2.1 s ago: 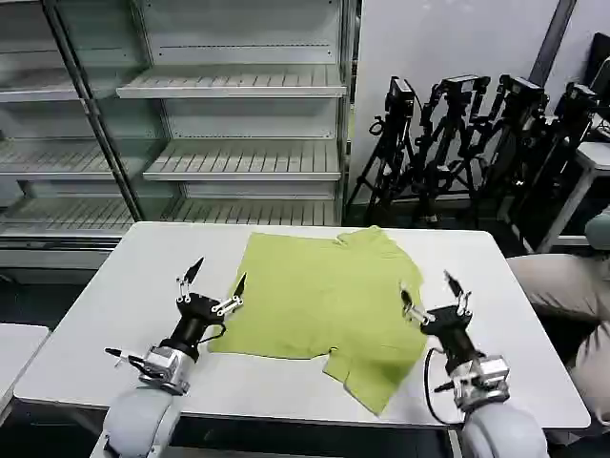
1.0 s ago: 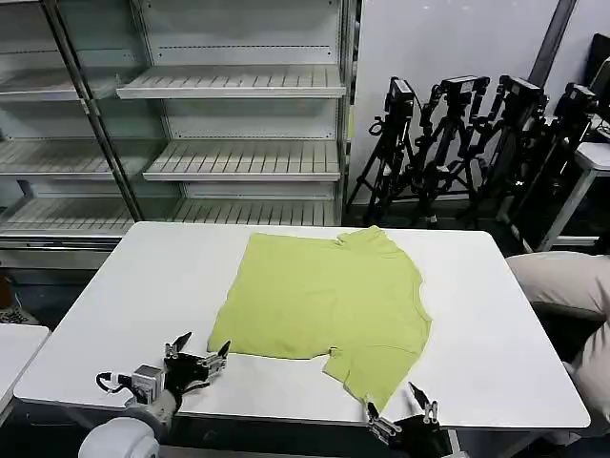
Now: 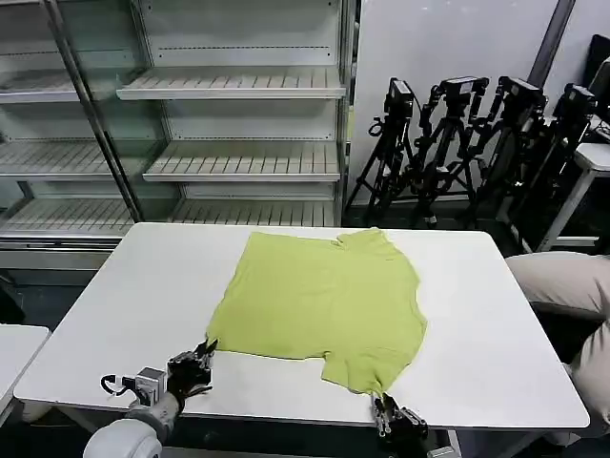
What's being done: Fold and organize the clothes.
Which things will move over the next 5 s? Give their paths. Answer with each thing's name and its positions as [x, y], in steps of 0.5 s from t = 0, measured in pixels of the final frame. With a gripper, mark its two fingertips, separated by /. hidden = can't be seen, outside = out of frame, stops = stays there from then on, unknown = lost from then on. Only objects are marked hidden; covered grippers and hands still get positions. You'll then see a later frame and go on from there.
lime green T-shirt: [325, 304] [325, 296] [325, 288] [327, 280] [327, 280] [326, 280] [326, 281] [325, 288] [322, 312] [319, 331] [319, 333]
robot's left gripper: [213, 346]/[213, 346] [219, 336]/[219, 336] [234, 297]/[234, 297] [220, 270]/[249, 271] [217, 272]/[246, 274] [215, 290]/[244, 294] [229, 296]/[230, 296] [229, 304]/[230, 304] [217, 338]/[218, 338] [188, 354]/[224, 361] [202, 300]/[236, 308]
robot's right gripper: [382, 389]/[382, 389] [394, 351]/[394, 351] [401, 302]/[401, 302] [374, 284]/[405, 277] [385, 286]/[416, 279] [417, 304]/[417, 304] [416, 315]/[416, 315] [419, 324]/[419, 324] [428, 353]/[428, 353] [415, 363]/[452, 355] [394, 287]/[429, 281]

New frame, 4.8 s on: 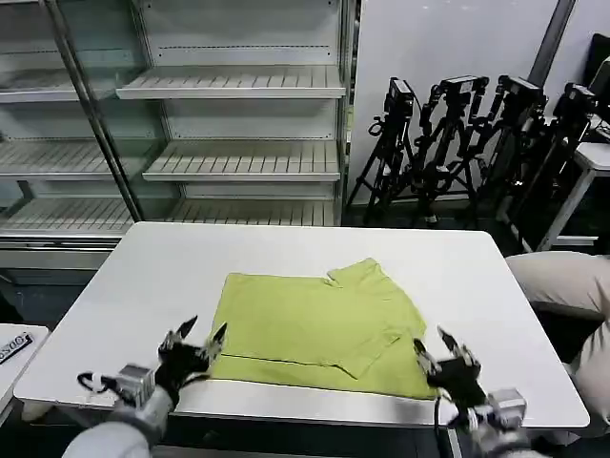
lime green T-shirt: [319, 333] [319, 333] [319, 333] [319, 333] [319, 333] [319, 332] [318, 334] [314, 343] [314, 348] stops
robot's left gripper: [191, 325]/[227, 333] [214, 277]/[245, 285] [215, 271]/[242, 277] [230, 270]/[230, 270] [231, 274]/[231, 274] [235, 272]/[235, 272] [231, 274]/[231, 274] [222, 296]/[222, 296] [224, 313]/[224, 313] [221, 319]/[222, 320] [217, 322]/[217, 322]
robot's right gripper: [408, 318]/[445, 311] [376, 259]/[406, 255] [364, 252]/[391, 248] [372, 255]/[375, 255] [369, 257]/[369, 257] [370, 256]/[370, 256] [379, 257]/[379, 257] [383, 280]/[383, 280] [389, 298]/[389, 298] [392, 306]/[392, 306] [394, 313]/[394, 313]

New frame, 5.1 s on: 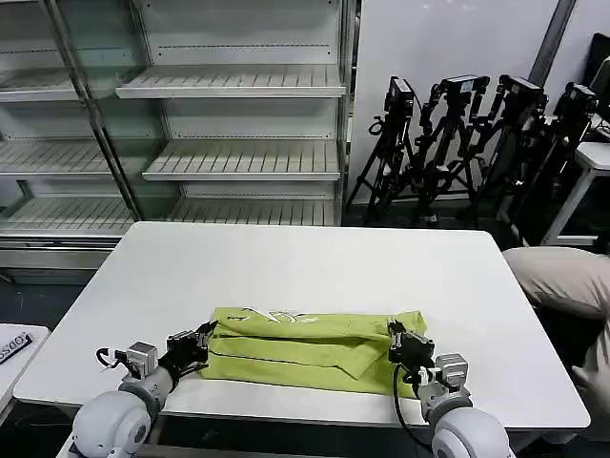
lime green T-shirt: [314, 350] [314, 350] [314, 350] [314, 350] [314, 350] [314, 350] [307, 350] [272, 348] [260, 345] [260, 343] [276, 343]
robot's left gripper: [216, 322]/[216, 322] [200, 321]/[231, 329] [199, 321]/[231, 326] [207, 333]/[239, 335] [207, 328]/[240, 330] [226, 334]/[227, 335] [227, 335]/[228, 335] [195, 328]/[196, 328] [136, 304]/[137, 304] [228, 303]/[229, 304] [293, 313]/[294, 314]
robot's right gripper: [394, 314]/[394, 314] [376, 325]/[408, 318] [392, 318]/[427, 311] [397, 320]/[432, 313] [399, 324]/[434, 316] [401, 326]/[436, 317] [402, 323]/[438, 315] [403, 322]/[439, 313] [406, 321]/[442, 312] [428, 318]/[466, 310] [435, 316]/[474, 309]

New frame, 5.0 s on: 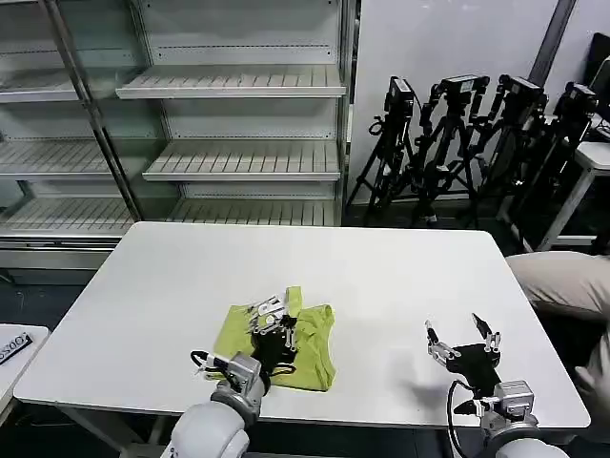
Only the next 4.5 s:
lime green T-shirt: [276, 343] [280, 346] [280, 346] [278, 346] [269, 343] [243, 338] [189, 331] [199, 325] [274, 321] [293, 319]
robot's left gripper: [293, 313]/[294, 314] [299, 300]/[333, 315] [254, 292]/[288, 303] [234, 324]/[234, 324] [239, 335]/[239, 335] [191, 323]/[192, 323] [100, 273]/[101, 273] [253, 325]/[254, 326] [292, 294]/[327, 301] [296, 267]/[331, 267]
robot's right gripper: [435, 316]/[474, 309] [436, 318]/[474, 311] [432, 316]/[470, 309] [430, 316]/[468, 310] [429, 315]/[467, 309] [427, 314]/[464, 308] [419, 315]/[456, 308] [422, 316]/[460, 310] [422, 294]/[460, 287] [418, 281]/[455, 275]

